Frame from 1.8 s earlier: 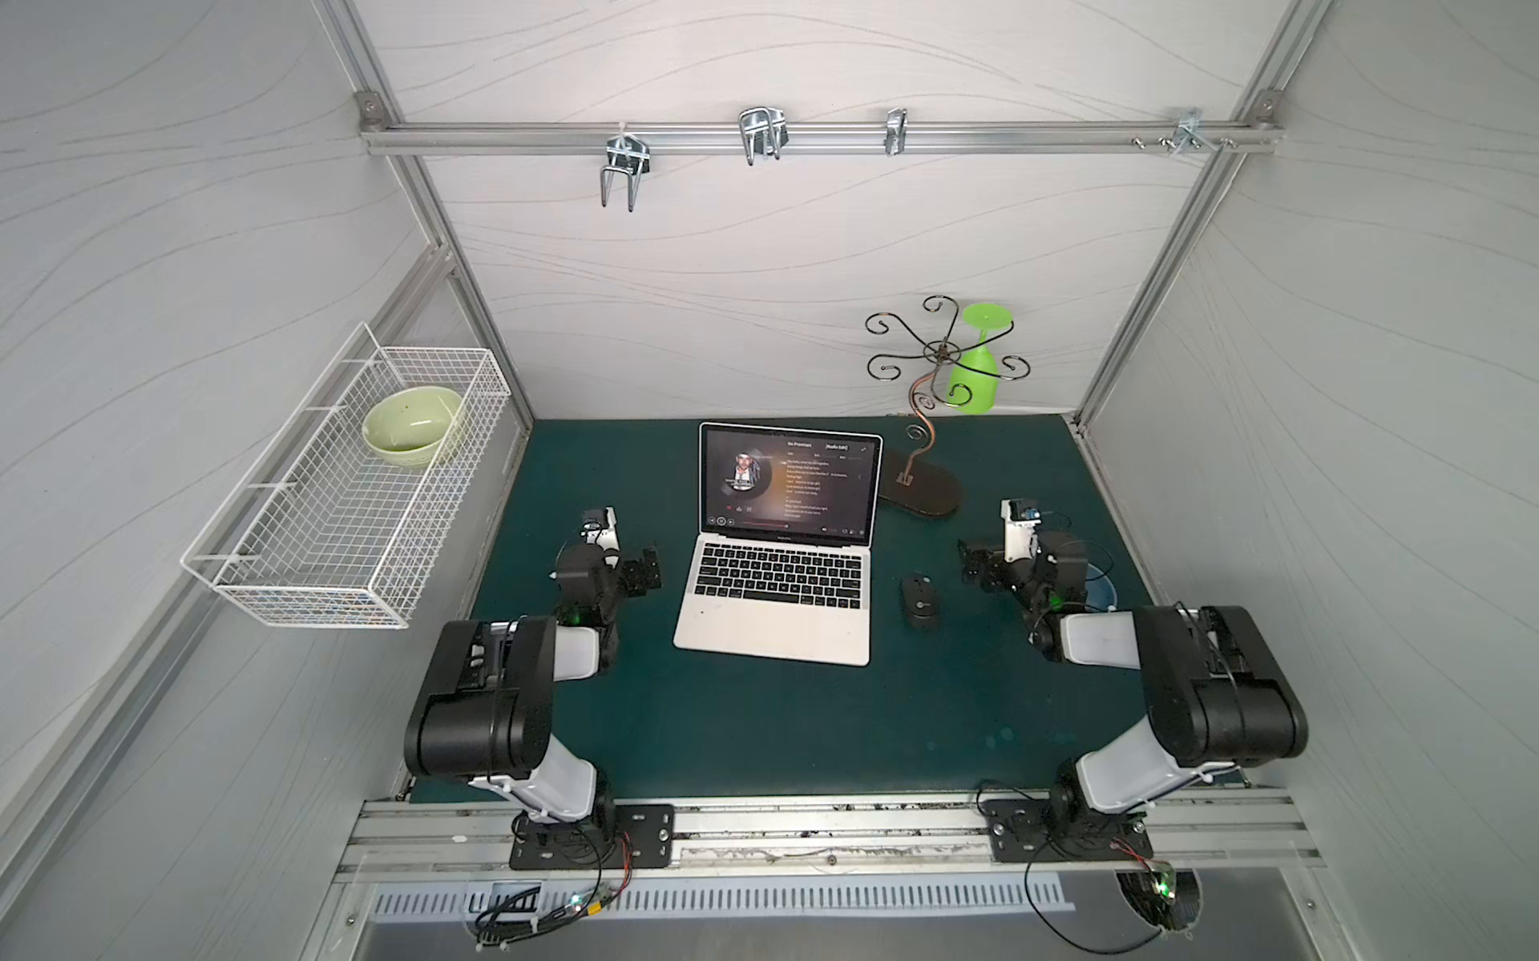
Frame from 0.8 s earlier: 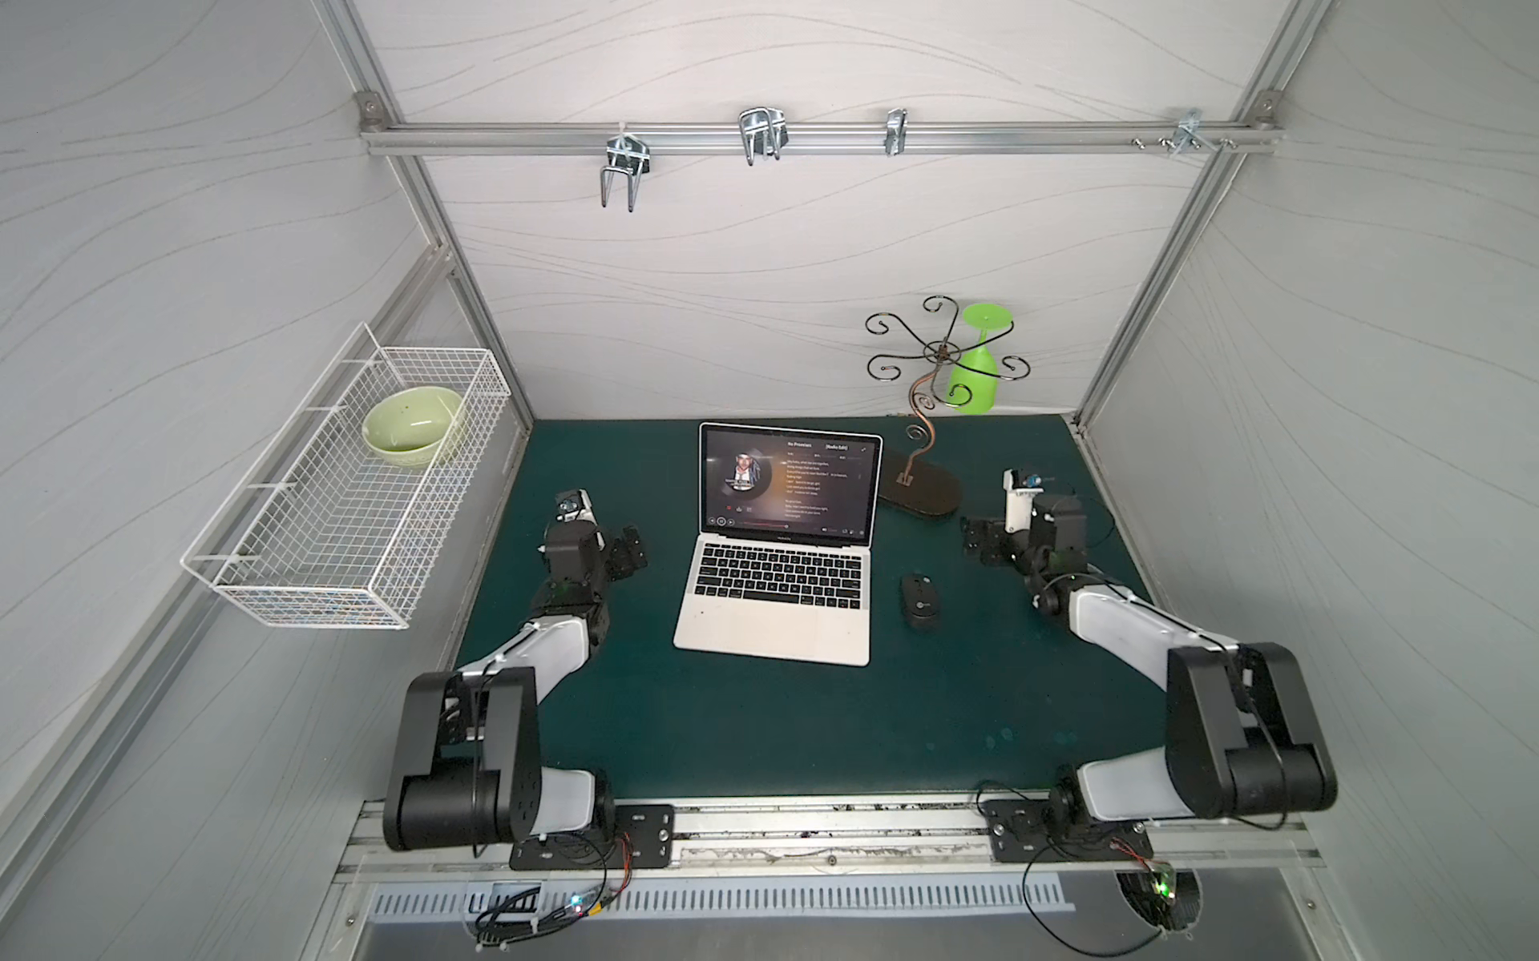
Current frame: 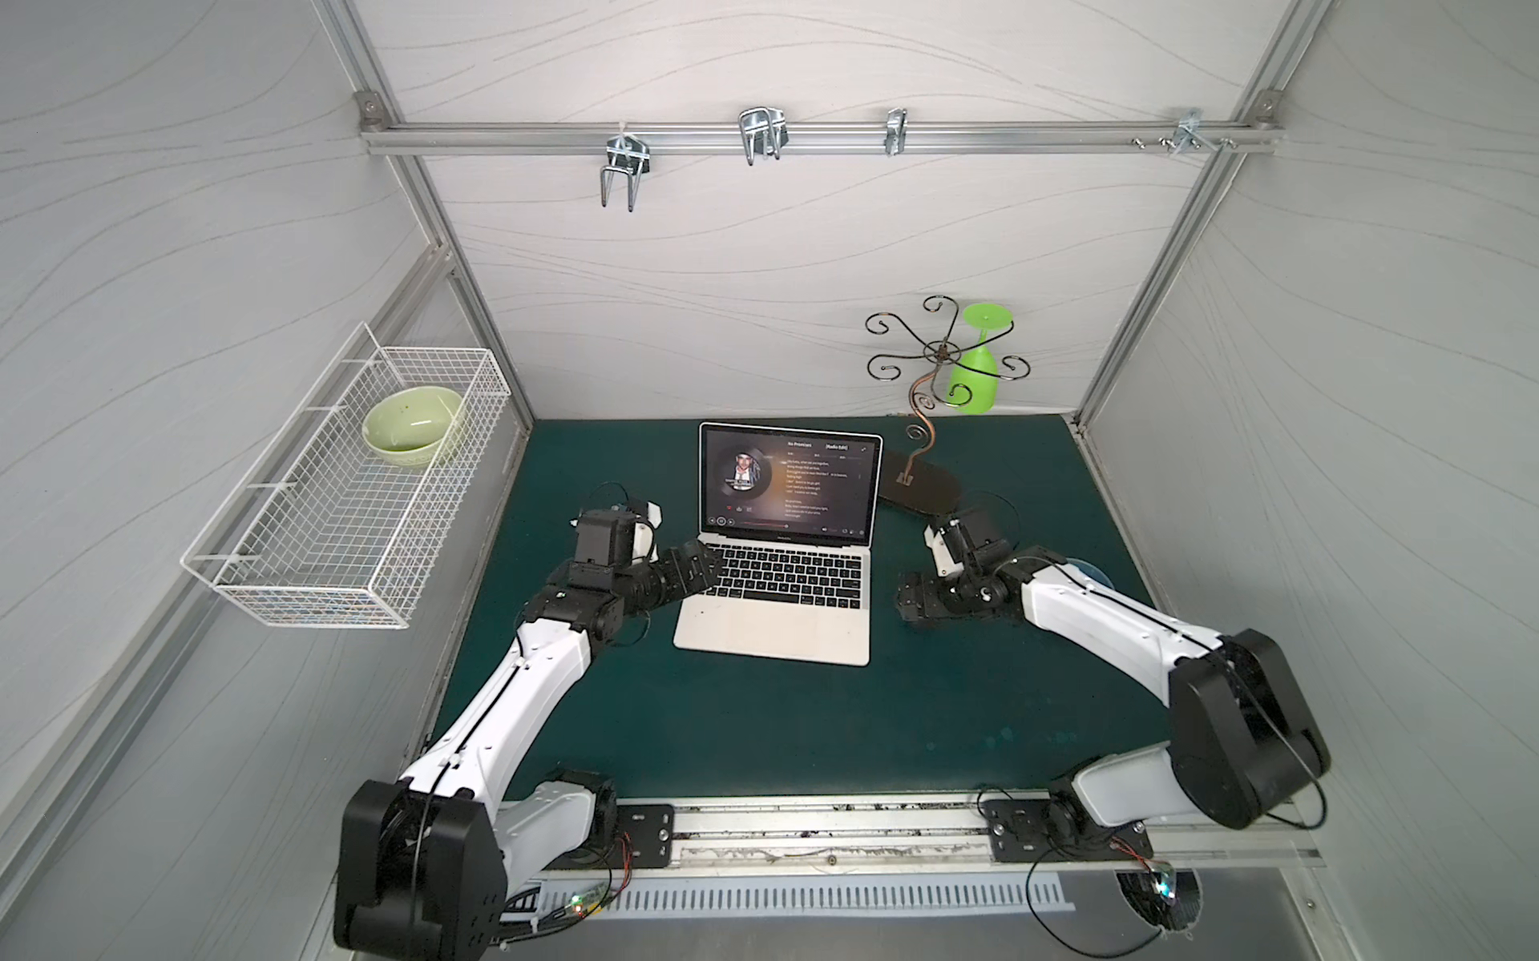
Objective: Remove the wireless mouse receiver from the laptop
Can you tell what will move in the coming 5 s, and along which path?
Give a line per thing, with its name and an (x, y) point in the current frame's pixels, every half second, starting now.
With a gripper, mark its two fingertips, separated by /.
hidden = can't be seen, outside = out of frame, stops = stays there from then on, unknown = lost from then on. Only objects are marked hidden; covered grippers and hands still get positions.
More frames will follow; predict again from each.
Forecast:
black wireless mouse: (919, 601) (919, 601) (917, 599) (870, 569) (835, 583) (808, 603) (792, 610) (794, 608) (799, 596) (799, 581) (800, 566)
left gripper: (721, 577)/(717, 553) (721, 579)/(719, 555) (721, 579)/(719, 555) (739, 579)/(742, 551) (755, 592)/(756, 546) (766, 604)/(765, 549) (772, 605)/(774, 570) (782, 605)/(785, 590) (786, 598)/(788, 583) (784, 577)/(785, 577) (783, 556)/(781, 571)
right gripper: (902, 620)/(902, 581) (902, 626)/(902, 583) (904, 617)/(902, 586) (864, 586)/(859, 557) (835, 599)/(827, 571) (814, 617)/(802, 591) (801, 622)/(789, 596) (807, 613)/(793, 588) (831, 576)/(815, 547) stops

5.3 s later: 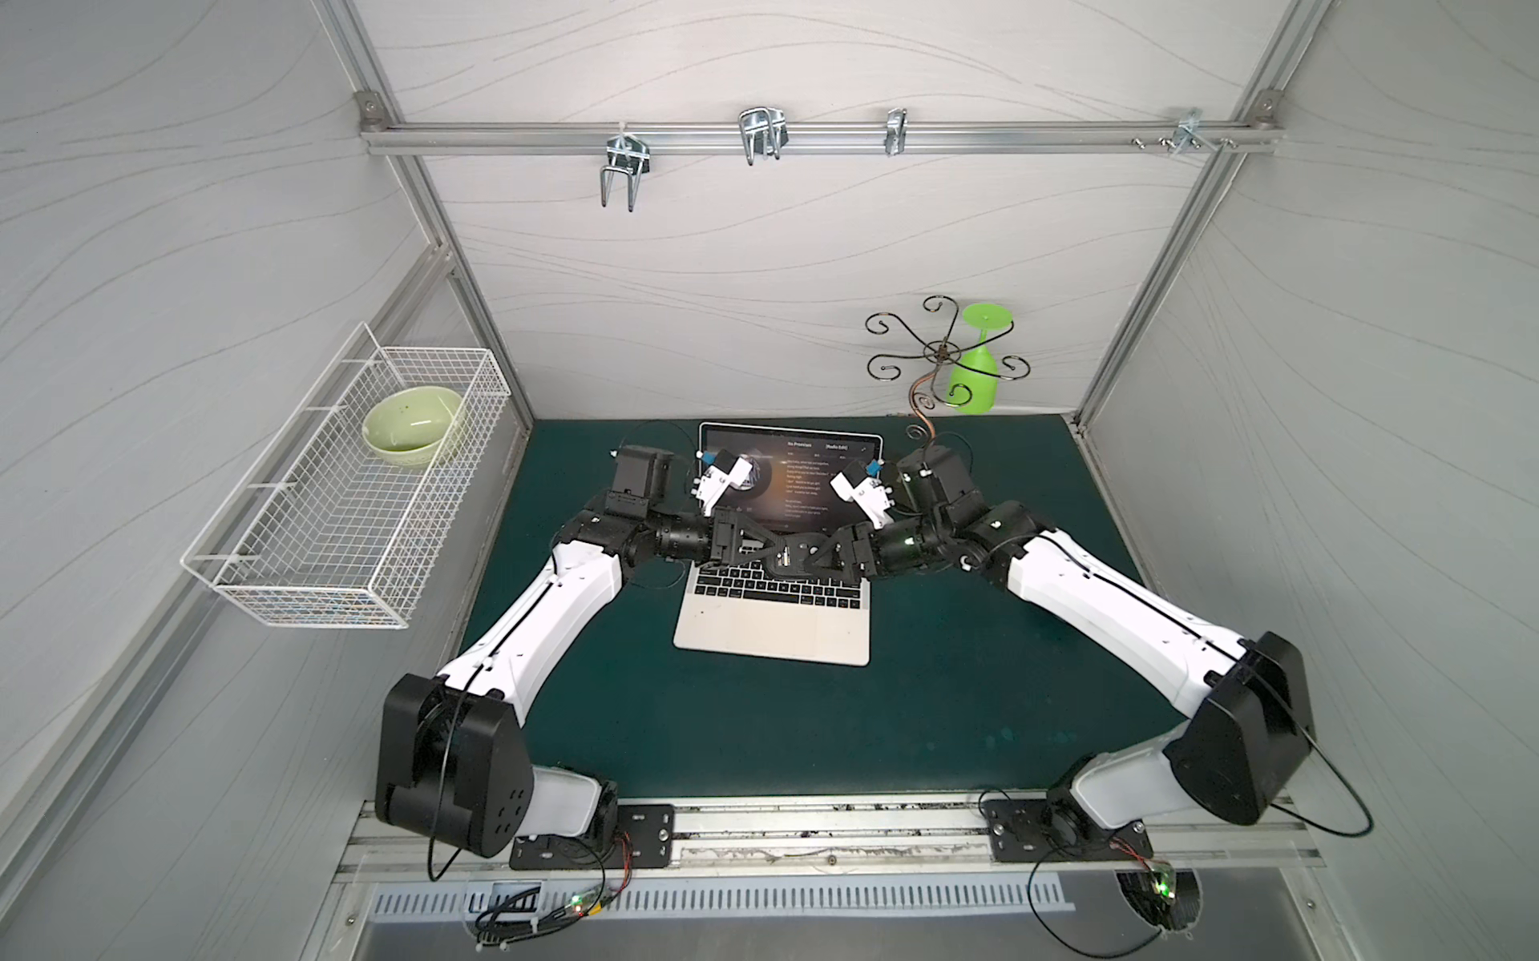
black wireless mouse: (801, 557) (801, 559) (797, 562) (786, 572) (750, 624) (743, 661) (759, 672) (777, 681) (795, 670) stops
black mouse battery cover: (818, 557) (818, 559) (826, 609) (840, 683) (844, 709) (844, 711) (844, 711) (844, 711) (844, 711) (844, 711) hidden
left gripper: (782, 543)/(779, 567) (782, 545)/(779, 569) (779, 547)/(776, 571) (770, 557)/(767, 581) (738, 609)/(731, 633) (731, 646)/(724, 670) (747, 658)/(740, 682) (767, 667)/(758, 687) (787, 653)/(774, 673) (783, 651)/(762, 673) (766, 643)/(745, 664)
right gripper: (818, 574)/(818, 538) (810, 569)/(810, 548) (816, 566)/(816, 553) (830, 578)/(829, 566) (850, 676)/(843, 664) (842, 718)/(828, 704) (848, 725)/(832, 709) (863, 738)/(843, 718) stops

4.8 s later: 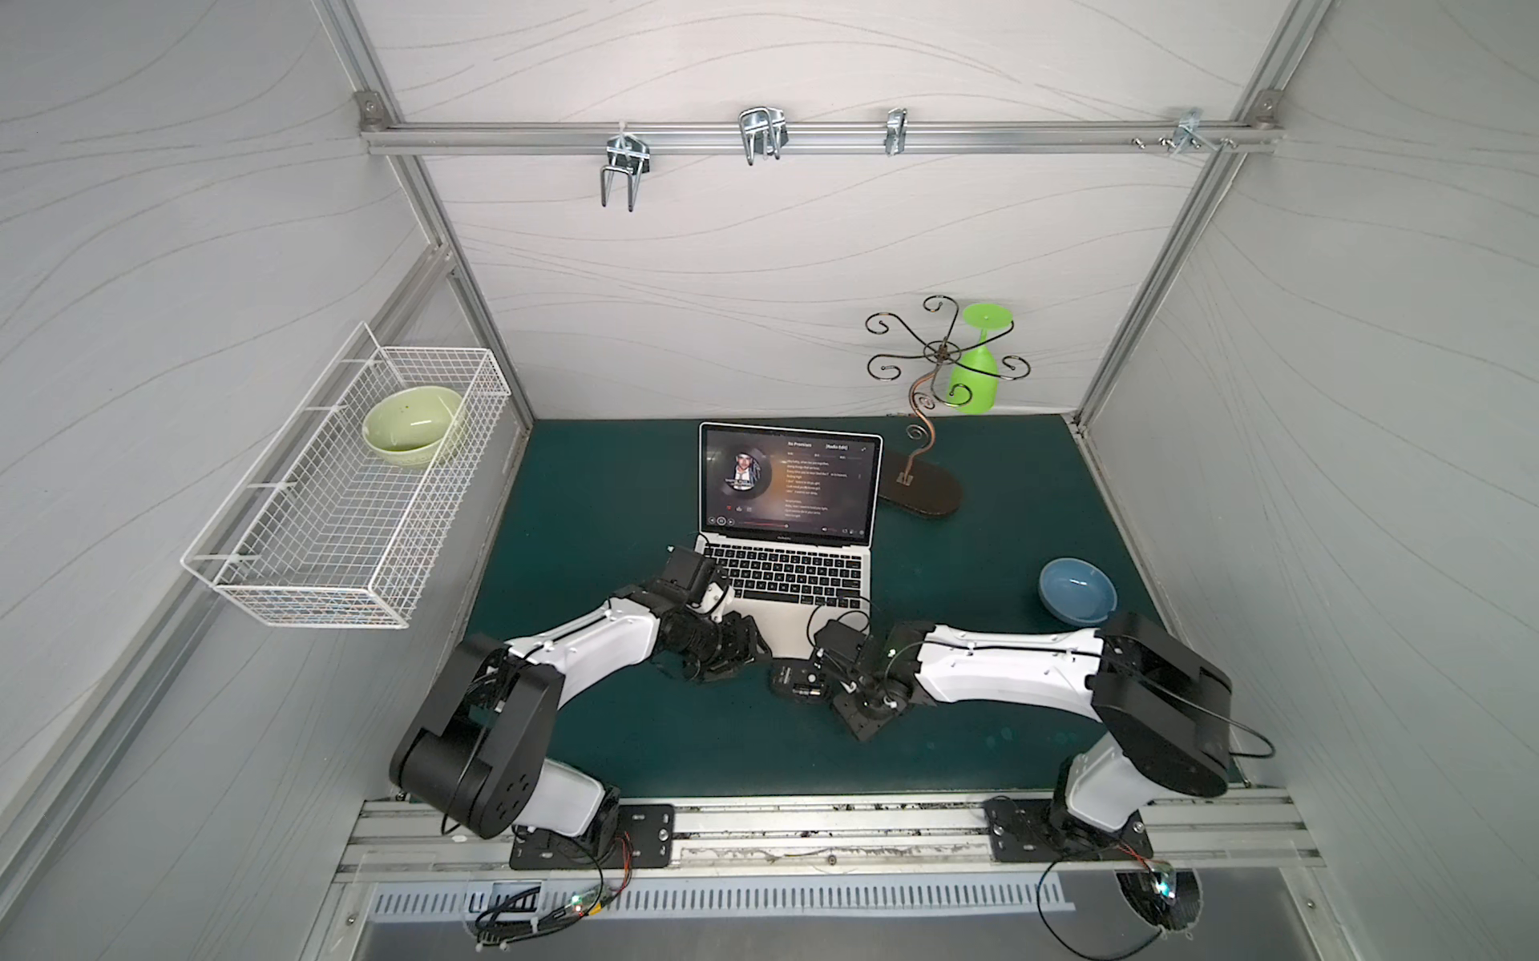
black mouse battery cover: hidden (856, 709) (856, 709) (856, 709) hidden hidden (899, 675) stops
left gripper: (769, 646)/(748, 670) (760, 639)/(741, 653) (765, 632)/(748, 647) (757, 622)/(740, 636) (750, 618)/(736, 632) (753, 619)/(737, 633) (747, 610)/(731, 624) (727, 585)/(714, 599) (708, 560)/(697, 574) stops
right gripper: (861, 738)/(842, 718) (878, 740)/(856, 716) (886, 735)/(863, 713) (879, 739)/(855, 713) (870, 729)/(849, 708) (901, 677)/(891, 660) (919, 636)/(916, 622) (921, 610)/(916, 597) (923, 584)/(916, 572) (913, 583)/(907, 573) (898, 594)/(893, 585)

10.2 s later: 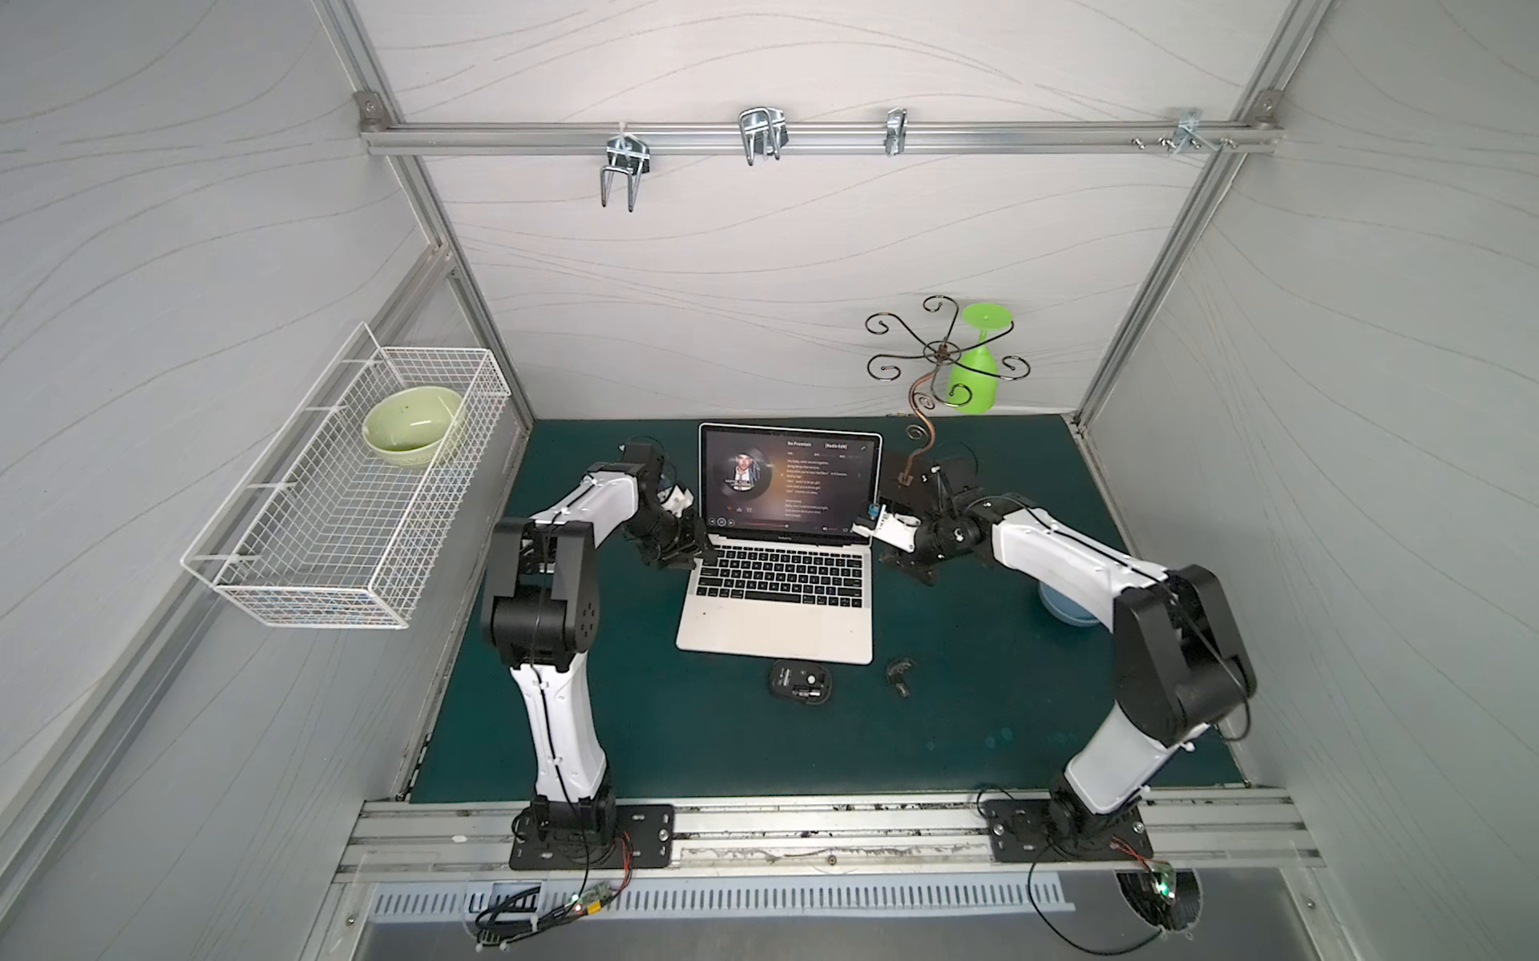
small USB receiver: (880, 562) (858, 567) hidden hidden hidden hidden hidden hidden (830, 571) (832, 564) (837, 557)
left gripper: (709, 548)/(700, 562) (769, 534)/(761, 552) (814, 574)/(806, 598) (825, 589)/(815, 613) (834, 590)/(825, 612) (834, 595)/(829, 606) (836, 595)/(832, 604) (833, 584)/(831, 593) (827, 567)/(825, 576) (829, 559)/(827, 569) (834, 553)/(832, 562)
right gripper: (885, 567)/(882, 557) (859, 590)/(857, 580) (849, 617)/(846, 608) (838, 616)/(836, 606) (834, 610)/(832, 600) (834, 608)/(832, 599) (830, 616)/(833, 593) (852, 610)/(852, 580) (883, 572)/(875, 551) (862, 553)/(862, 533) (839, 567)/(839, 550)

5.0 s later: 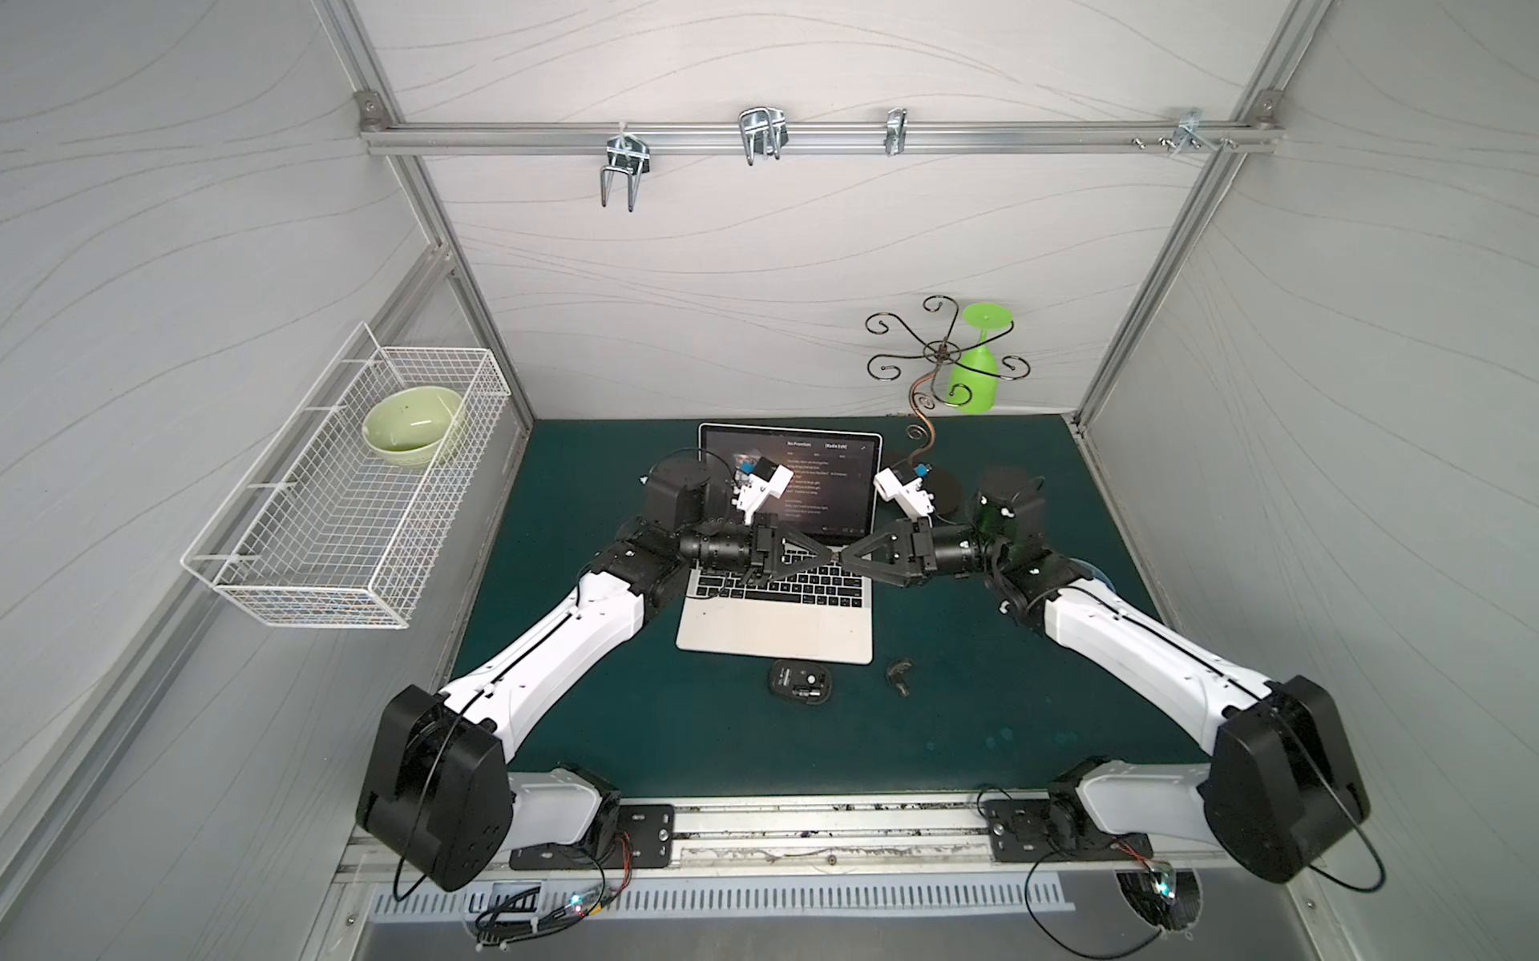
black wireless mouse: (801, 680) (801, 680) (801, 680) (801, 680) (801, 680) (801, 680) (801, 680) (802, 682) (809, 682) (825, 691) (837, 697)
small USB receiver: (837, 557) (834, 555) (834, 555) (837, 564) (879, 606) (891, 629) (887, 629) (886, 626) (891, 623) (906, 618) (916, 615)
left gripper: (834, 553)/(832, 562) (832, 550)/(832, 560) (832, 548)/(830, 562) (824, 565)/(808, 597) (815, 678)/(777, 704) (783, 710)/(729, 733) (780, 710)/(730, 721) (788, 694)/(738, 701) (797, 690)/(748, 697) (815, 702)/(770, 713) (827, 711)/(784, 726)
right gripper: (839, 567)/(839, 550) (834, 560)/(834, 550) (834, 560)/(834, 550) (840, 569)/(840, 559) (884, 611)/(884, 602) (896, 634)/(896, 627) (892, 634)/(892, 627) (891, 631)/(891, 624) (896, 628)/(896, 618) (911, 624)/(911, 615) (921, 622)/(921, 613)

